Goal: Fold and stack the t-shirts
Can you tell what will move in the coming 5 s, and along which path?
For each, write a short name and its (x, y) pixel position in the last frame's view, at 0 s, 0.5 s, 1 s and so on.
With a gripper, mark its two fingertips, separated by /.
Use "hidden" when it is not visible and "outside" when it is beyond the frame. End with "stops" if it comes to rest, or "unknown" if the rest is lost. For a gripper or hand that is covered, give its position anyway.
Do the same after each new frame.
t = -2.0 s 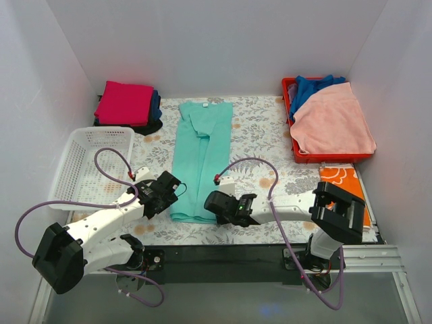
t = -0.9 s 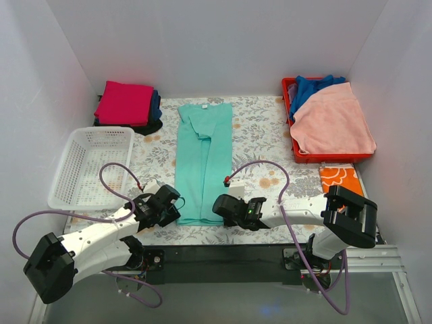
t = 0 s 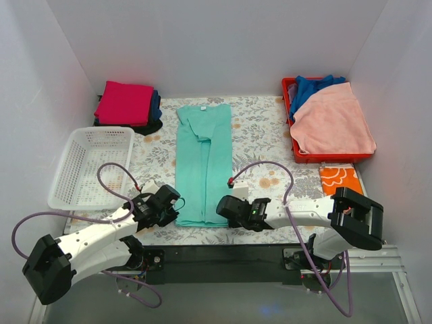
teal t-shirt: (204, 165) (204, 163) (203, 159) (203, 149) (203, 141) (205, 140) (205, 140) (205, 138) stops
robot's left gripper: (174, 217)/(175, 216) (176, 221)/(177, 220) (171, 197)/(173, 196) (175, 165)/(176, 164) (176, 147)/(177, 146) (172, 137)/(179, 133) (174, 149)/(178, 148) (180, 155)/(182, 154) (184, 138)/(187, 137) (177, 121)/(180, 119) (170, 147)/(180, 143)
robot's right gripper: (232, 218)/(232, 218) (233, 222)/(233, 222) (232, 200)/(232, 200) (236, 162)/(236, 162) (233, 146)/(233, 146) (234, 140)/(237, 140) (226, 144)/(228, 144) (224, 154)/(225, 154) (226, 137)/(227, 136) (234, 116)/(237, 115) (235, 149)/(246, 147)

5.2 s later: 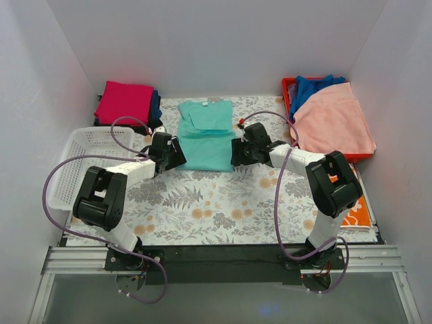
teal t-shirt: (206, 136) (206, 136) (205, 138) (209, 153) (209, 164) (207, 167) (205, 163) (204, 158) (204, 154) (206, 152) (207, 152)
robot's left gripper: (172, 164)/(184, 159) (176, 166)/(183, 163) (178, 168)/(179, 168) (175, 176)/(177, 175) (176, 182)/(177, 181) (171, 183)/(172, 182) (168, 171)/(169, 170) (167, 142)/(168, 141) (179, 136)/(180, 135) (176, 126)/(186, 121) (181, 138)/(191, 134)
robot's right gripper: (232, 162)/(243, 160) (228, 166)/(237, 165) (228, 169)/(229, 168) (238, 187)/(238, 187) (241, 197)/(241, 197) (239, 196)/(239, 196) (236, 180)/(236, 180) (234, 149)/(234, 149) (236, 145)/(236, 145) (237, 135)/(242, 135) (225, 146)/(230, 145)

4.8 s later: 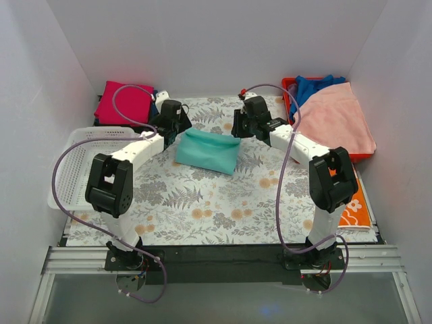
teal t-shirt: (208, 151) (206, 153) (204, 155) (197, 158) (194, 159) (194, 160) (192, 164) (197, 169) (200, 171) (200, 169) (200, 165)
robot's left gripper: (176, 127)/(187, 121) (180, 150)/(190, 146) (175, 165)/(184, 161) (164, 170)/(173, 165) (165, 162)/(175, 157) (175, 172)/(186, 166) (172, 180)/(182, 175) (167, 188)/(177, 183) (172, 164)/(183, 159) (173, 159)/(183, 154) (169, 160)/(180, 156)
robot's right gripper: (232, 133)/(237, 132) (223, 157)/(227, 156) (229, 168)/(231, 168) (238, 170)/(240, 170) (226, 171)/(228, 170) (204, 166)/(206, 165) (213, 176)/(214, 175) (226, 186)/(227, 186) (215, 154)/(218, 153) (219, 154)/(221, 154) (223, 142)/(224, 141)

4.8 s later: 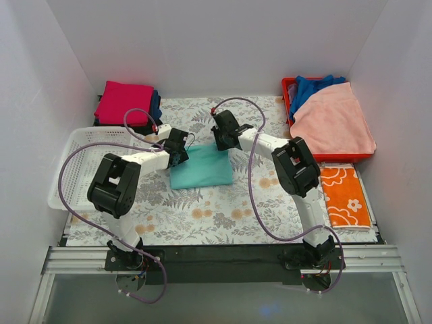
teal t-shirt: (200, 165) (200, 165) (200, 165) (201, 164) (202, 161) (204, 159) (205, 159) (205, 158) (205, 155) (191, 138) (173, 115)
robot's left gripper: (170, 162)/(180, 157) (169, 159)/(179, 155) (170, 149)/(181, 144) (172, 154)/(183, 149) (169, 154)/(179, 149) (157, 153)/(167, 147) (166, 167)/(181, 159) (177, 165)/(184, 161) (181, 159)/(182, 158) (171, 134)/(172, 133) (152, 100)/(154, 100)
robot's right gripper: (220, 147)/(221, 146) (226, 138)/(228, 137) (222, 145)/(224, 144) (222, 150)/(223, 150) (223, 145)/(224, 144) (226, 143)/(229, 142) (225, 140)/(230, 139) (227, 133)/(232, 132) (230, 136)/(236, 134) (235, 138)/(240, 137) (235, 143)/(240, 142)

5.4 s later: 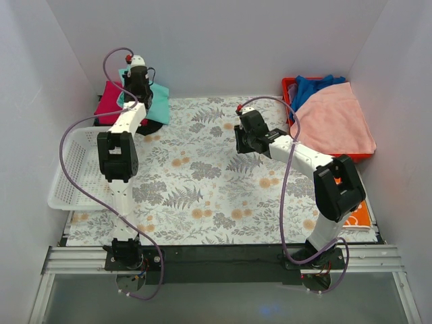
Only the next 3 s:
teal t-shirt: (145, 99) (118, 100) stops
robot's left gripper: (124, 88)/(126, 88) (92, 101)/(94, 101) (97, 107)/(111, 100) (114, 82)/(133, 74) (154, 122)/(175, 116) (173, 156)/(196, 153) (182, 171)/(205, 169)
robot's right gripper: (237, 148)/(242, 147) (238, 159)/(241, 159) (238, 162)/(241, 161) (244, 149)/(250, 148) (261, 156)/(268, 155) (270, 173)/(277, 171) (271, 173)/(278, 172)

